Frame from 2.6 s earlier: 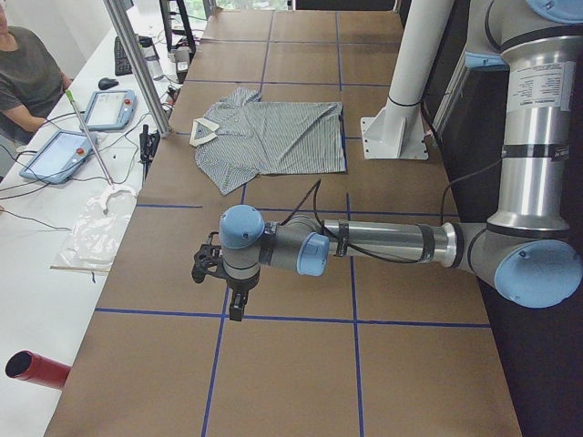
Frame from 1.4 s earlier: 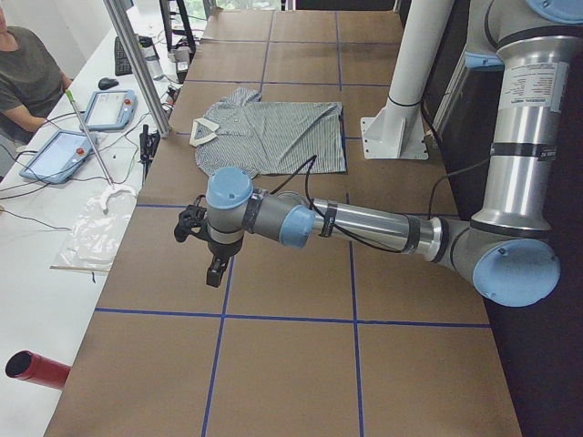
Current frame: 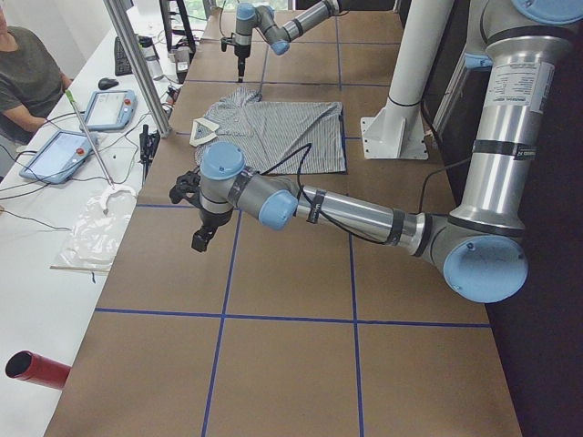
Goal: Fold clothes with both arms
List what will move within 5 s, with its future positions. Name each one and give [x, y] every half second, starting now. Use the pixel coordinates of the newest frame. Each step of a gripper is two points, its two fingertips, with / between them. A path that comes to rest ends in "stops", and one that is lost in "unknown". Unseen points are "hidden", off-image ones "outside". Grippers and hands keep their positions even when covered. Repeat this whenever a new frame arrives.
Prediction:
robot's left gripper: [202, 249]/[220, 225] [201, 248]/[219, 224] [200, 247]/[218, 223] [200, 247]/[218, 223] [199, 246]/[218, 222] [199, 248]/[217, 224] [198, 250]/[217, 226] [198, 249]/[216, 225] [197, 237]/[214, 212] [213, 199]/[217, 177] [222, 191]/[221, 171]
robot's right gripper: [240, 89]/[240, 81] [240, 93]/[240, 84] [242, 95]/[242, 86] [242, 94]/[242, 90] [239, 92]/[239, 91] [245, 98]/[245, 97] [237, 115]/[237, 114] [228, 118]/[229, 117] [227, 120]/[228, 113] [242, 103]/[245, 92] [268, 75]/[267, 63]

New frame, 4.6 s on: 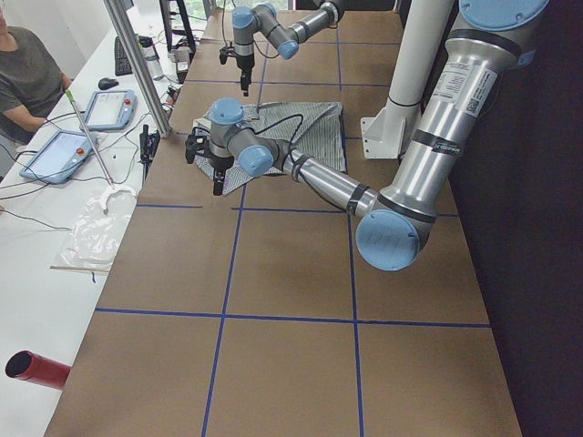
robot's left gripper: [216, 197]/[219, 175] [222, 191]/[220, 171] [224, 195]/[222, 178] [225, 198]/[225, 182] [225, 198]/[225, 183] [225, 198]/[225, 184] [225, 198]/[225, 186] [224, 187]/[224, 187] [226, 157]/[226, 157] [227, 145]/[227, 145] [229, 144]/[228, 138]
robot's right gripper: [246, 99]/[249, 88] [271, 72]/[269, 61] [275, 68]/[273, 58] stops

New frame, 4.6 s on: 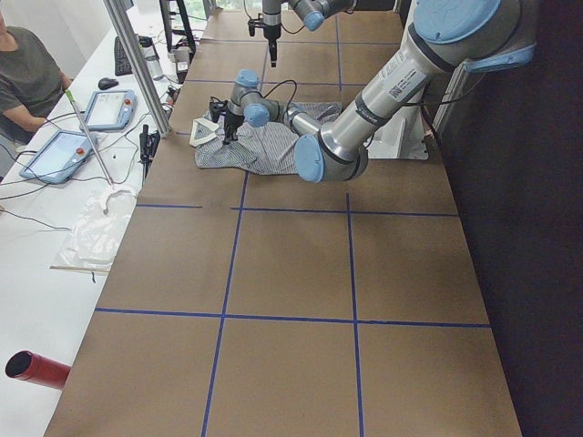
robot's left gripper: [228, 145]/[227, 145] [229, 143]/[228, 135] [239, 144]/[238, 128] [260, 143]/[259, 125] [270, 146]/[269, 128] [272, 146]/[271, 128] [273, 145]/[272, 128] [274, 145]/[273, 127] [274, 145]/[273, 127] [277, 145]/[276, 127] [324, 150]/[316, 135]
robot's right gripper: [275, 69]/[273, 58] [275, 69]/[273, 58] [279, 71]/[279, 62] [301, 89]/[303, 81] [328, 109]/[330, 99] [335, 108]/[337, 99] [339, 109]/[341, 99] [341, 110]/[342, 103] [342, 107]/[342, 106] [340, 105]/[340, 105] [337, 101]/[337, 100]

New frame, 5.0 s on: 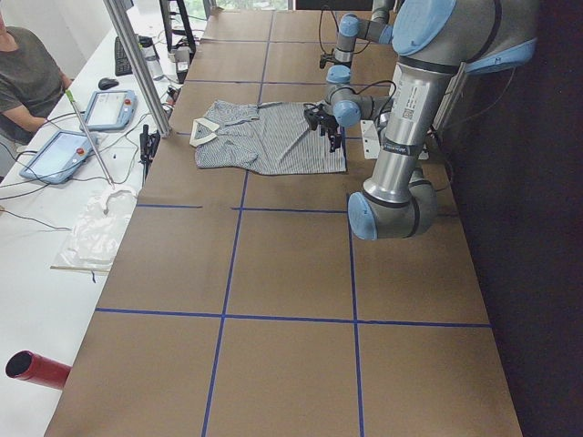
striped polo shirt: [269, 137] [269, 137] [269, 137] [269, 137] [269, 136] [269, 136] [271, 135] [277, 132] [280, 133] [283, 135] [286, 137]
robot's left gripper: [324, 150]/[316, 135] [354, 171]/[343, 158] [355, 174]/[343, 161] [352, 176]/[341, 164] [348, 176]/[338, 165] [344, 172]/[343, 171] [344, 164]/[344, 163] [351, 149]/[351, 149] [372, 137]/[371, 136] [363, 135]/[363, 134] [327, 128]/[326, 128]
robot's right gripper: [337, 101]/[337, 100] [336, 100]/[336, 100] [335, 99]/[335, 99] [334, 99]/[334, 98] [334, 98]/[334, 98] [334, 98]/[335, 98] [335, 96]/[335, 95] [343, 85]/[343, 85] [361, 85]/[361, 85] [347, 79]/[347, 79] [307, 78]/[307, 78]

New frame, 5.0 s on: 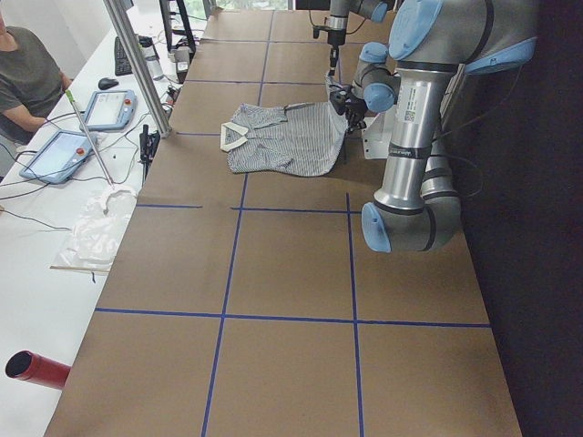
striped polo shirt: [286, 137] [278, 137] [269, 137] [264, 138] stops
robot's left gripper: [327, 128]/[326, 128] [282, 140]/[282, 140] [253, 161]/[253, 160] [237, 167]/[237, 167] [235, 166]/[235, 166] [235, 164]/[234, 161] [237, 167]/[234, 152] [243, 159]/[240, 140] stops
robot's right gripper: [307, 78]/[307, 78] [267, 82]/[267, 82] [248, 93]/[248, 92] [238, 96]/[239, 95] [236, 97]/[236, 97] [237, 99]/[237, 99] [241, 103]/[243, 97] [262, 102]/[264, 95] [282, 102]/[284, 95] [291, 107]/[292, 99] [293, 109]/[293, 103]

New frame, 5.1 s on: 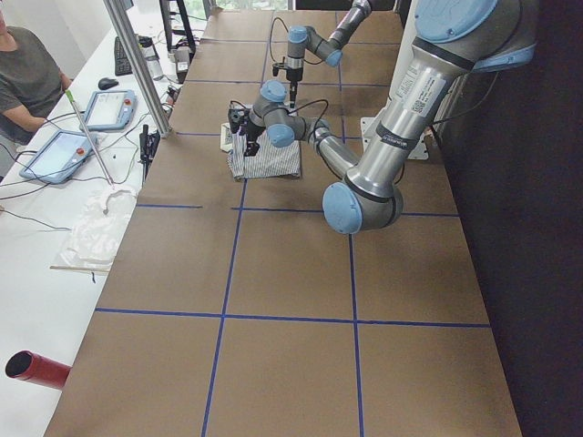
striped polo shirt: [263, 141] [278, 131] [293, 121] [308, 113] [319, 112] [318, 112] [317, 113] [316, 113] [316, 112] [313, 115] [305, 121]
robot's left gripper: [246, 157]/[242, 138] [246, 155]/[243, 136] [247, 152]/[243, 132] [248, 150]/[244, 131] [276, 147]/[271, 129] [323, 149]/[313, 134] [331, 153]/[321, 139] [329, 154]/[320, 141] [326, 152]/[322, 146] [320, 147]/[319, 147] [294, 152]/[293, 152]
robot's right gripper: [293, 109]/[293, 105] [294, 106]/[294, 105] [318, 92]/[318, 91] [357, 85]/[357, 85] [353, 84]/[353, 80] [332, 74]/[333, 70] stops

